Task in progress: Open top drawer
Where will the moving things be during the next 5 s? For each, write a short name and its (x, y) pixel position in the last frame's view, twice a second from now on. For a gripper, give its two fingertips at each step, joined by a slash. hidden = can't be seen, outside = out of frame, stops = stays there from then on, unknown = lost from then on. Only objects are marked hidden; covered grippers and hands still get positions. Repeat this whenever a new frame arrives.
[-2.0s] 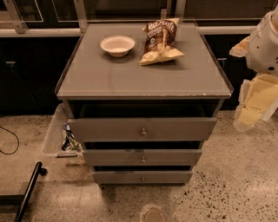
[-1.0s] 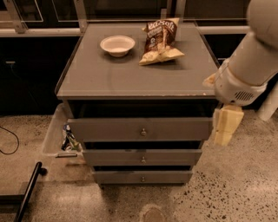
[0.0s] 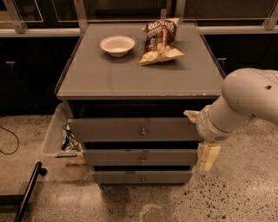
robot gripper: (184, 113)/(203, 171) (182, 114)/(201, 172) (181, 118)/(197, 175) (180, 119)/(193, 174) (178, 114)/(189, 166) (178, 113)/(189, 164) (179, 108)/(189, 158) (176, 105)/(186, 154) (172, 107)/(183, 155) (169, 110)/(179, 153) (169, 115)/(174, 144)

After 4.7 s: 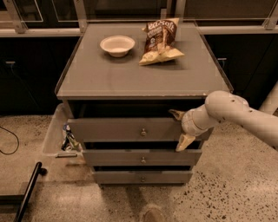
gray wooden drawer with knob: (143, 121) (143, 123) (143, 124) (143, 124) (143, 124) (143, 126) (143, 127) (143, 127) (143, 127) (143, 128) (143, 129)
robot gripper: (169, 111)/(177, 150) (169, 117)/(173, 140) (169, 119)/(172, 137) (169, 120)/(172, 138) (169, 120)/(172, 138) (169, 123)/(172, 141) (170, 125)/(173, 143) (171, 126)/(174, 144) (170, 125)/(173, 144) (171, 128)/(174, 146) (172, 130)/(175, 148)

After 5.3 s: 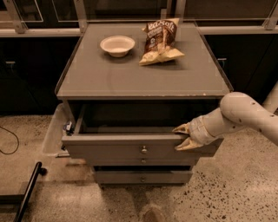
gray wooden drawer with knob: (143, 130) (143, 129) (143, 129) (143, 131) (143, 133) (143, 136) (143, 137) (143, 137) (143, 137) (143, 139) (143, 140)
robot gripper: (172, 131)/(175, 149) (172, 129)/(175, 147) (173, 130)/(176, 148) (173, 131)/(178, 150) (175, 136)/(180, 153) (177, 141)/(182, 157) (177, 143)/(182, 158) (177, 143)/(183, 158) (178, 144)/(183, 159) (179, 146)/(184, 161) (180, 148)/(185, 163)

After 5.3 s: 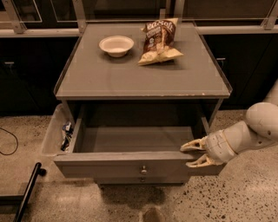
robot gripper: (181, 150)/(186, 164) (182, 153)/(194, 179) (189, 158)/(208, 199) (195, 162)/(221, 215) (195, 163)/(222, 215) (196, 160)/(225, 218) (194, 153)/(225, 218) (191, 150)/(221, 214) (188, 149)/(215, 209) (187, 150)/(210, 203) (188, 156)/(203, 195)

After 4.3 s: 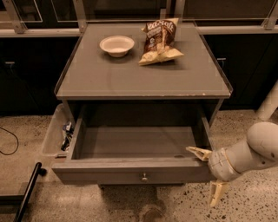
gray wooden drawer with knob: (142, 144) (143, 146) (143, 147) (143, 148) (143, 148) (143, 149) (142, 152) (142, 154) stops
robot gripper: (186, 148)/(212, 206) (188, 154)/(205, 198) (189, 160)/(199, 189) (190, 163)/(194, 184) (189, 163)/(193, 183) (190, 165)/(197, 189) (195, 169)/(207, 202) (200, 172)/(213, 209) (200, 167)/(222, 215) (199, 161)/(230, 220) (193, 155)/(225, 219)

